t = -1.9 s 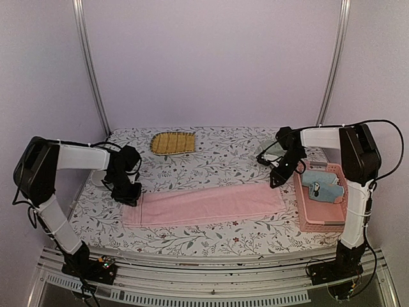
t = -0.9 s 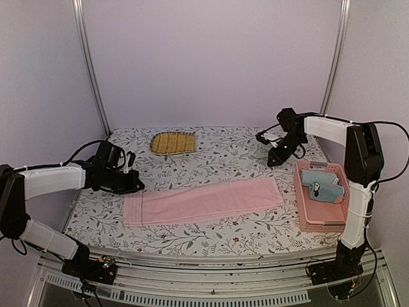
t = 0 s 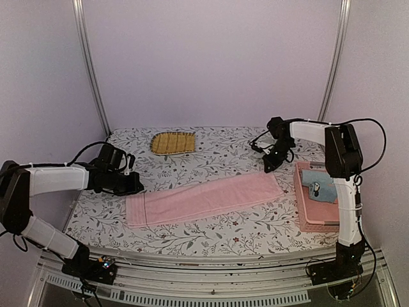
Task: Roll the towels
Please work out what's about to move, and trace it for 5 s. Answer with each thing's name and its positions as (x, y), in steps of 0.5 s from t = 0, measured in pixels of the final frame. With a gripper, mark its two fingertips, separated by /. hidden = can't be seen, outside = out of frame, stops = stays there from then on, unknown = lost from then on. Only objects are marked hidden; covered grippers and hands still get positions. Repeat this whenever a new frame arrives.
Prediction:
pink towel: (205, 200) (205, 200) (206, 195) (206, 193) (206, 193) (206, 193) (209, 192) (217, 187) (230, 179) (220, 183) (211, 187)
robot's left gripper: (142, 188)/(143, 188) (140, 197)/(145, 195) (139, 201)/(147, 199) (144, 194)/(153, 191) (145, 194)/(153, 192) (145, 193)/(153, 191) (144, 193)/(153, 191) (144, 194)/(153, 192) (147, 195)/(155, 194) (149, 196)/(157, 194) (151, 200)/(159, 198)
robot's right gripper: (267, 171)/(267, 171) (270, 174)/(271, 173) (269, 169)/(270, 168) (268, 169)/(272, 167) (269, 171)/(273, 169) (270, 173)/(274, 171) (272, 171)/(273, 170) (276, 156)/(276, 156) (285, 136)/(285, 136) (254, 146)/(254, 146) (229, 165)/(230, 165)

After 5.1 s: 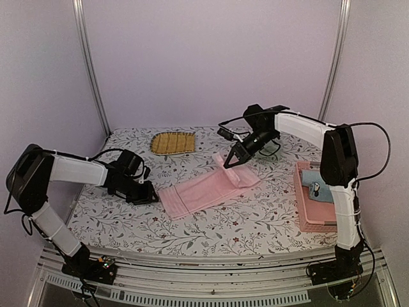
pink towel: (210, 188) (205, 190) (201, 192) (200, 193) (199, 193) stops
robot's left gripper: (152, 201)/(158, 200) (155, 203)/(160, 202) (157, 204)/(161, 202) (157, 204)/(161, 202) (158, 203)/(161, 202) (158, 204)/(161, 202) (157, 203)/(161, 202) (143, 178)/(161, 174) (148, 146)/(169, 148) (162, 166)/(165, 166) (174, 192)/(174, 192)
robot's right gripper: (225, 167)/(225, 167) (202, 177)/(202, 177) (183, 182)/(183, 182) (178, 192)/(178, 192) (173, 194)/(174, 194) (169, 194)/(169, 194) (166, 193)/(170, 193) (186, 159)/(195, 156) (202, 157)/(214, 140) (212, 153)/(215, 150) (213, 178)/(216, 176)

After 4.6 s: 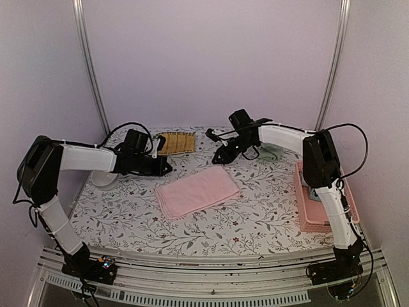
pink towel: (197, 193) (197, 196) (190, 203) (190, 203) (190, 203) (190, 203) (190, 203) (191, 203) (192, 204) (202, 200) (213, 194)
robot's left gripper: (171, 169)/(172, 169) (171, 194)/(171, 194) (180, 165)/(180, 165) (184, 186)/(184, 186) (199, 233)/(199, 233) (201, 220)/(201, 220) (200, 244)/(200, 244) (196, 223)/(196, 224) (174, 189)/(175, 189) (200, 184)/(201, 184) (217, 178)/(219, 178)
robot's right gripper: (212, 162)/(215, 160) (216, 180)/(218, 178) (210, 218)/(213, 215) (217, 188)/(219, 186) (214, 189)/(214, 188) (218, 206)/(218, 206) (217, 228)/(217, 228) (219, 229)/(220, 229) (223, 206)/(224, 204) (233, 198)/(234, 194) (237, 192)/(239, 188)

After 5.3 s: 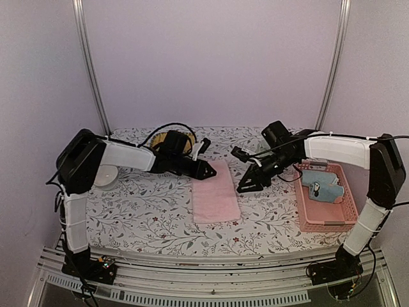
robot's left gripper: (211, 172)/(216, 174) (201, 196)/(206, 205) (205, 216)/(208, 226) (204, 220)/(208, 229) (201, 219)/(204, 228) (195, 212)/(200, 220) (193, 209)/(198, 217) (187, 207)/(192, 215) (201, 214)/(205, 225) (215, 220)/(218, 232) (220, 224)/(220, 225)
robot's right gripper: (238, 190)/(240, 185) (241, 181)/(241, 175) (235, 196)/(234, 192) (232, 203)/(232, 199) (233, 218)/(231, 210) (227, 222)/(225, 213) (225, 223)/(223, 215) (223, 218)/(223, 217) (227, 221)/(226, 221) (229, 224)/(229, 224) (229, 225)/(229, 224)

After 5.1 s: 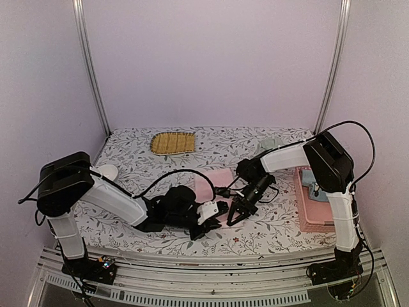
pink towel: (217, 199) (217, 199) (216, 200) (215, 201) (214, 202) (218, 202) (220, 202) (219, 202) (217, 202) (214, 212) (214, 212)
robot's left gripper: (219, 223)/(220, 226) (221, 222)/(222, 224) (220, 227)/(220, 228) (219, 230)/(219, 231) (213, 224)/(213, 224) (222, 222)/(222, 222) (226, 222)/(227, 222) (224, 222)/(225, 222) (220, 222)/(221, 222) (195, 223)/(199, 228) (215, 228)/(219, 239)
robot's right gripper: (229, 224)/(229, 224) (229, 224)/(229, 223) (231, 206)/(229, 203) (226, 198)/(227, 195) (225, 197)/(226, 195) (242, 174)/(244, 169) (244, 225)/(243, 216) (236, 228)/(234, 219) (231, 226)/(230, 222) (229, 237)/(228, 235) (230, 235)/(229, 234)

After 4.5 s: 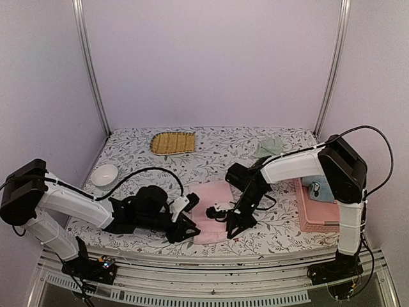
pink towel: (214, 212) (214, 212) (214, 212) (214, 213) (213, 212) (212, 211) (210, 210) (207, 210) (205, 210) (202, 214) (200, 219)
robot's left gripper: (195, 225)/(199, 231) (216, 228)/(220, 239) (217, 234)/(218, 238) (218, 238)/(219, 240) (216, 233)/(216, 236) (221, 230)/(222, 231) (210, 230)/(211, 230) (211, 230)/(212, 230) (211, 230)/(212, 230) (191, 221)/(197, 223) (184, 235)/(190, 245)
robot's right gripper: (229, 237)/(228, 235) (230, 235)/(229, 234) (230, 235)/(229, 234) (228, 210)/(228, 207) (218, 204)/(219, 202) (230, 162)/(232, 158) (243, 195)/(243, 188) (224, 227)/(221, 217) (219, 232)/(216, 225) (216, 237)/(215, 235) (211, 237)/(211, 237)

